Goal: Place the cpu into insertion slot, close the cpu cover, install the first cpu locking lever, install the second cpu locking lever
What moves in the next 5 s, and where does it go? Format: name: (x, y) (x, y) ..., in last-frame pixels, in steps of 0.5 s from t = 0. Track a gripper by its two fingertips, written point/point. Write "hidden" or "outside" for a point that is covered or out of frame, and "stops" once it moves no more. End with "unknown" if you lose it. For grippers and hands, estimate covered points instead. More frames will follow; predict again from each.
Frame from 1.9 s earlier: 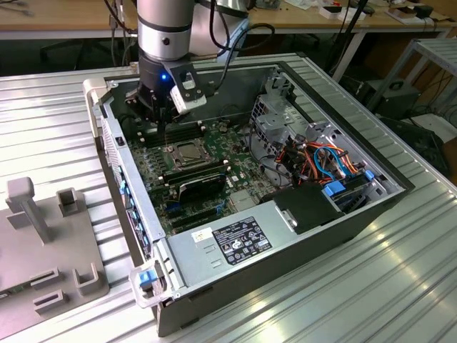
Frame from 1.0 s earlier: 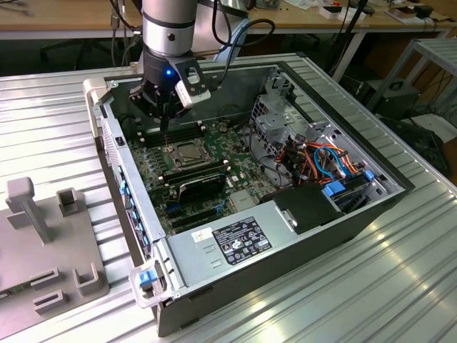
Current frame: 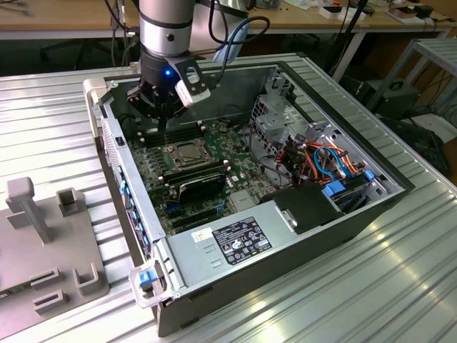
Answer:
metal cpu locking lever: (166, 136) (170, 136) (174, 136) (179, 136) stops
gripper: (163, 130)/(163, 130) (162, 128)/(161, 128) (164, 127)/(163, 127) (170, 126)/(170, 126) (175, 125)/(175, 125) (175, 125)/(175, 125) (175, 125)/(175, 125) (176, 125)/(176, 125) (178, 125)/(178, 125) (181, 126)/(181, 126) (186, 126)/(186, 126)

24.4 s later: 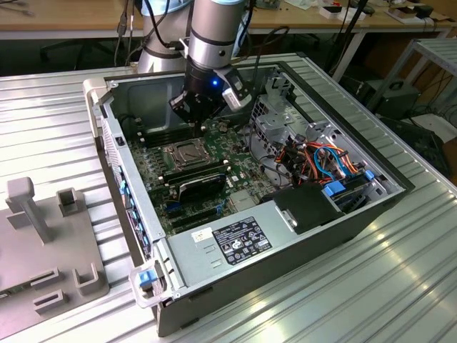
gripper: (195, 132)/(195, 132) (196, 130)/(196, 130) (197, 131)/(197, 131) (198, 134)/(198, 134) (200, 137)/(200, 137) (202, 140)/(202, 140) (204, 144)/(204, 144) (205, 144)/(205, 144) (205, 143)/(205, 143) (206, 141)/(206, 141) (208, 145)/(208, 145)

